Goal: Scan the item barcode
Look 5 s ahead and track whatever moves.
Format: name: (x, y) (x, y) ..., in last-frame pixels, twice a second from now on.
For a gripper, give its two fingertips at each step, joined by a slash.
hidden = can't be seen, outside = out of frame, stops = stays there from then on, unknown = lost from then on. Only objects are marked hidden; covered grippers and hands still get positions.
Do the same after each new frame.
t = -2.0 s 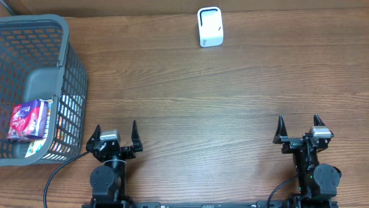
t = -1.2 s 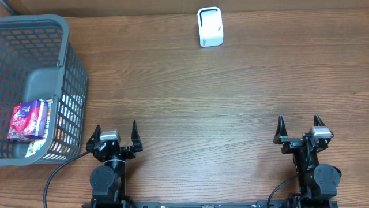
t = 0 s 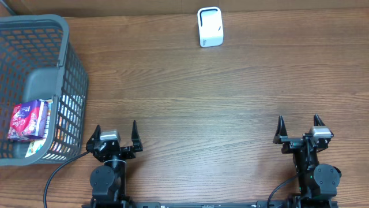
robot's left gripper: (100, 127)/(131, 122) (106, 111)/(139, 118) (94, 107)/(135, 118) (96, 75)/(136, 83) (35, 61)/(79, 47) outside outside outside/(19, 85) (15, 115)/(44, 99) (20, 119)/(49, 106) (24, 122)/(50, 110)

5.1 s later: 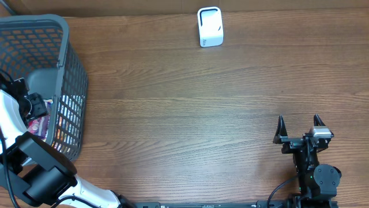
red and purple Carefree pack: (29, 120) (29, 121) (25, 117) (13, 76) (50, 28) (165, 36) (196, 84) (208, 105) (213, 111) stops
robot's left gripper: (28, 120)/(45, 113) (26, 127)/(45, 120) (33, 124)/(34, 124) outside (33, 0)/(33, 0) (162, 40)/(163, 40) (204, 82)/(205, 82) (192, 72)/(213, 75) (66, 34)/(106, 22) outside (3, 103)/(24, 76)

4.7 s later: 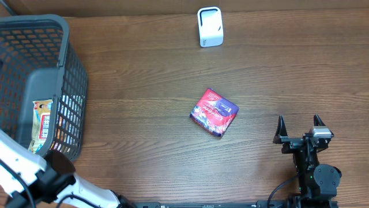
small orange tissue pack: (61, 128) (61, 128) (61, 128) (61, 128) (60, 127) (39, 101) (14, 63) (105, 16) (178, 83) (182, 92) (186, 101)
robot's left gripper: outside (12, 113)/(34, 87) (29, 132)/(52, 109) (47, 135)/(66, 117) (58, 132)/(68, 124) (53, 122)/(53, 122) (11, 56)/(12, 56) (115, 14)/(115, 14) (179, 80)/(179, 81) (178, 99)/(183, 99) (176, 100)/(185, 100)

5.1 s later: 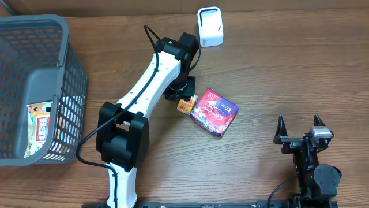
robot's left gripper: (175, 101)/(184, 101) (154, 56)/(187, 54) (46, 55)/(85, 37) outside (1, 110)/(28, 86) (24, 121)/(49, 101) (27, 123)/(50, 103) (37, 128)/(59, 108) (41, 126)/(60, 107) (50, 123)/(58, 115) (54, 121)/(58, 117)

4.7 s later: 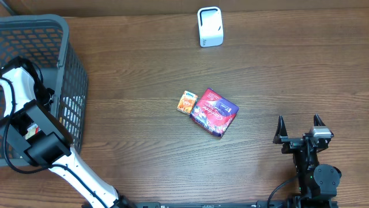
yellow snack bag with blue edges: (49, 126) (49, 125) (48, 124) (48, 124) (48, 123) (49, 118) (55, 97) stops
robot's left gripper: (56, 119)/(56, 119) (46, 122)/(62, 106) (44, 117)/(58, 97) (45, 117)/(58, 97) (57, 113)/(57, 113) (51, 98)/(51, 98) (51, 81)/(51, 81) (38, 92)/(58, 72) (41, 110)/(61, 91) (41, 110)/(63, 94) (51, 105)/(54, 103)

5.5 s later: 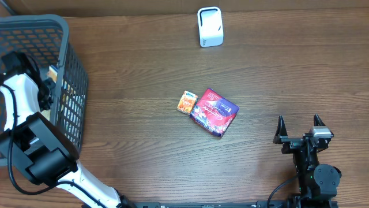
red and purple Carefree pack: (214, 113) (214, 113) (214, 113) (214, 113) (214, 113) (214, 113) (214, 113) (217, 114) (228, 118) (232, 121) (232, 121)
small orange tissue pack: (187, 102) (187, 102) (187, 102) (187, 102) (187, 102) (187, 102) (187, 103) (188, 104) (200, 110) (204, 114) (204, 114)
yellow snack bag with blue edges: (56, 95) (14, 49) (112, 28) (128, 48) (145, 67) (161, 84) (171, 87) (168, 94) (187, 95) (193, 95) (193, 95)
robot's left gripper: (52, 102)/(52, 102) (7, 60)/(7, 60) (119, 32)/(119, 32) (189, 65)/(189, 65) (176, 73)/(176, 73) (158, 85)/(158, 85) (169, 91)/(169, 91) (165, 98)/(165, 98) (187, 102)/(187, 102) (186, 89)/(197, 85) (170, 63)/(176, 62)

